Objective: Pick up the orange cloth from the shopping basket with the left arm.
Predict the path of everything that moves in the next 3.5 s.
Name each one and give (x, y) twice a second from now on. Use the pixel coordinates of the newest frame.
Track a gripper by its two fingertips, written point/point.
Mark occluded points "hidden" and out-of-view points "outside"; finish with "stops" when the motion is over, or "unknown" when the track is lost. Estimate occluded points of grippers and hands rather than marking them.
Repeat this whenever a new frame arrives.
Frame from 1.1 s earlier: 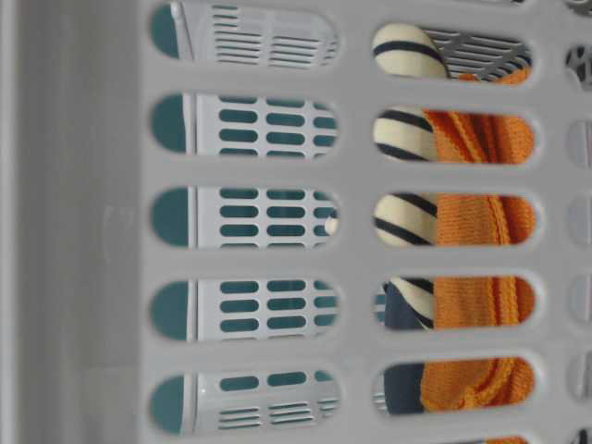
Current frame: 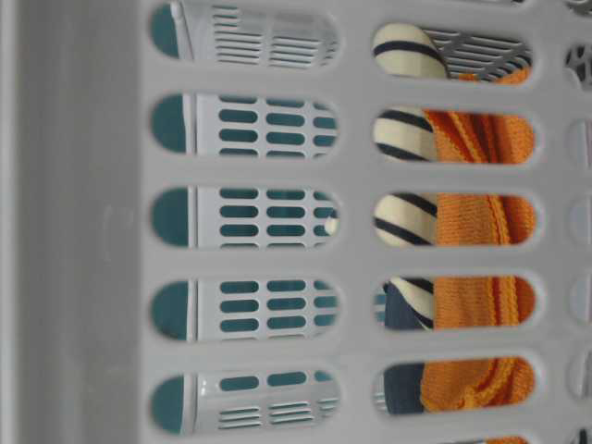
orange cloth: (488, 259) (488, 259) (485, 255) (473, 236) (79, 180) hidden hidden hidden
black robot gripper: outside (365, 220)/(362, 252) (526, 234)/(521, 264) (505, 222)/(501, 244) outside outside outside outside

